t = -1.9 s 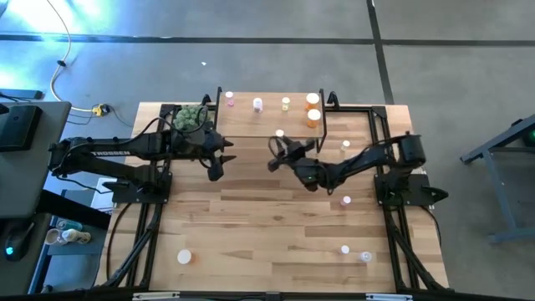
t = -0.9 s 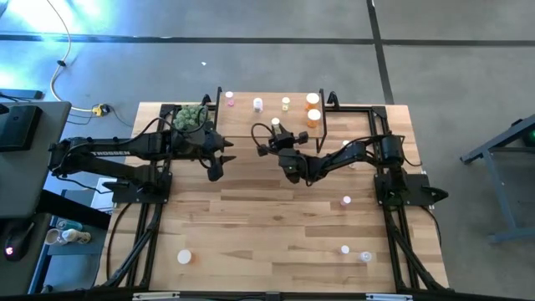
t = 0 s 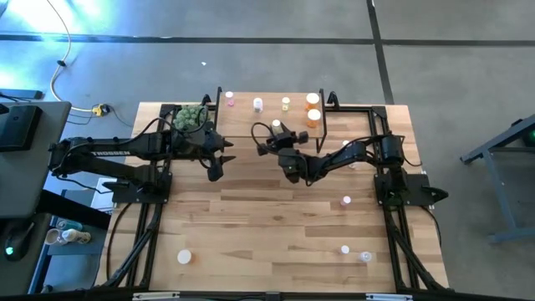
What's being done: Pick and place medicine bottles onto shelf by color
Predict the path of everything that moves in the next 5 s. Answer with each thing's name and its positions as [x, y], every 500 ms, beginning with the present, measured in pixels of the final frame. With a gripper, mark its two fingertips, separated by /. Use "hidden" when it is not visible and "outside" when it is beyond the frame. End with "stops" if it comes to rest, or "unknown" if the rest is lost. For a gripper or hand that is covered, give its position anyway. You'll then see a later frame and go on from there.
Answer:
robot's right gripper: [270, 126]/[279, 123] [269, 125]/[281, 122] [267, 120]/[279, 117] [266, 116]/[279, 112] [274, 112]/[287, 108] [296, 94]/[309, 89] [334, 66]/[348, 61] [361, 46]/[378, 41] [316, 78]/[326, 67] [288, 115]/[292, 103] [277, 124]/[280, 113]

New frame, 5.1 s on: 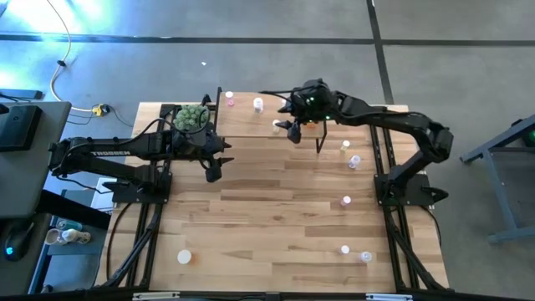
small yellow bottle with white cap: [276, 126] [276, 126] [276, 126] [276, 126] [277, 125] [281, 119] [291, 107] [286, 115] stops
robot's right gripper: [275, 124]/[278, 113] [273, 127]/[276, 116] [273, 127]/[277, 116] [272, 128]/[275, 118] [273, 127]/[275, 120] [277, 118]/[279, 112] [285, 109]/[287, 104] [282, 116]/[285, 111] [282, 116]/[285, 112] [282, 117]/[285, 111] [282, 115]/[286, 107]

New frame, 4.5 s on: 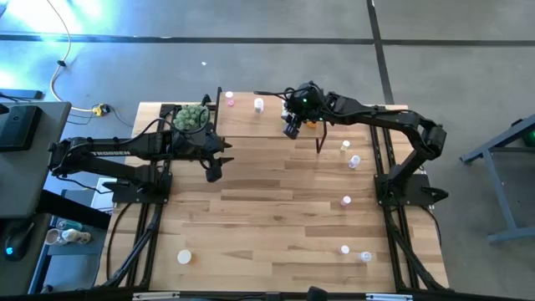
robot's right gripper: [282, 117]/[285, 111] [282, 115]/[286, 107] [293, 120]/[297, 112] [313, 141]/[318, 133] [325, 159]/[331, 152] [337, 164]/[343, 157] [346, 160]/[354, 156] [350, 163]/[360, 159] [350, 163]/[362, 160] [353, 160]/[365, 157] [352, 159]/[364, 155]

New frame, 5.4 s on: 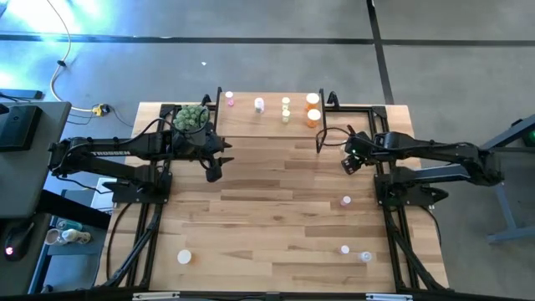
white bottle with purple label: hidden hidden hidden hidden hidden hidden hidden [296, 169] [282, 143] [267, 116] [261, 106]
robot's right gripper: [351, 161]/[362, 155] [350, 161]/[360, 155] [350, 163]/[362, 156] [349, 164]/[360, 157] [353, 162]/[358, 159] [346, 165]/[351, 161] [326, 165]/[331, 162] [294, 174]/[298, 169] [272, 160]/[275, 153] [262, 122]/[266, 117] [263, 107]/[268, 102]

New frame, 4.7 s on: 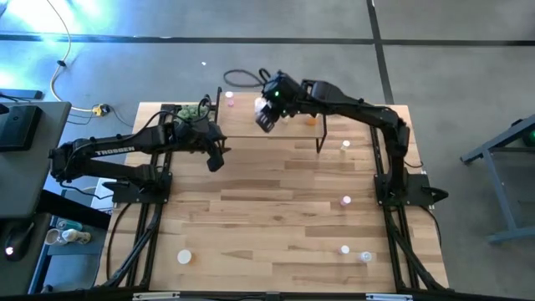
white bottle with purple label: [261, 105] [261, 106] [260, 106] [260, 106] [260, 117] [260, 118] [260, 118] [259, 117] [259, 116] hidden hidden
robot's left gripper: [227, 139]/[230, 148] [226, 139]/[230, 149] [225, 140]/[229, 150] [225, 140]/[229, 149] [238, 124]/[242, 135] [246, 117]/[251, 127] [248, 111]/[253, 121] [249, 113]/[253, 123] [244, 113]/[249, 122] [236, 115]/[241, 125] [236, 116]/[241, 126]
robot's right gripper: [263, 111]/[268, 106] [259, 104]/[263, 99] [261, 96]/[266, 92] [262, 115]/[267, 110] [261, 120]/[265, 115] stops

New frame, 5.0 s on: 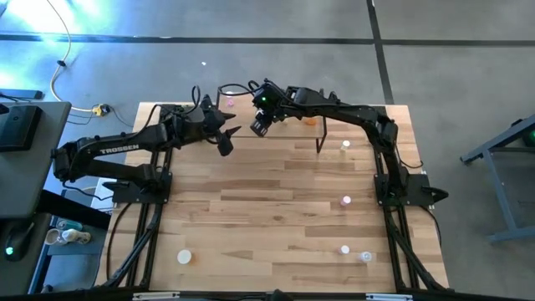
robot's left gripper: [236, 116]/[241, 126] [236, 116]/[240, 126] [235, 116]/[240, 126] [235, 121]/[239, 132] [238, 138]/[241, 149] [241, 143]/[243, 155] stops
robot's right gripper: [258, 120]/[262, 115] [256, 122]/[262, 114] [255, 120]/[262, 113] [260, 118]/[266, 109] [277, 147]/[280, 136] [283, 177]/[285, 166] [297, 184]/[302, 173] [317, 191]/[325, 183] [330, 206]/[339, 200] [335, 218]/[343, 212] [344, 217]/[351, 210]

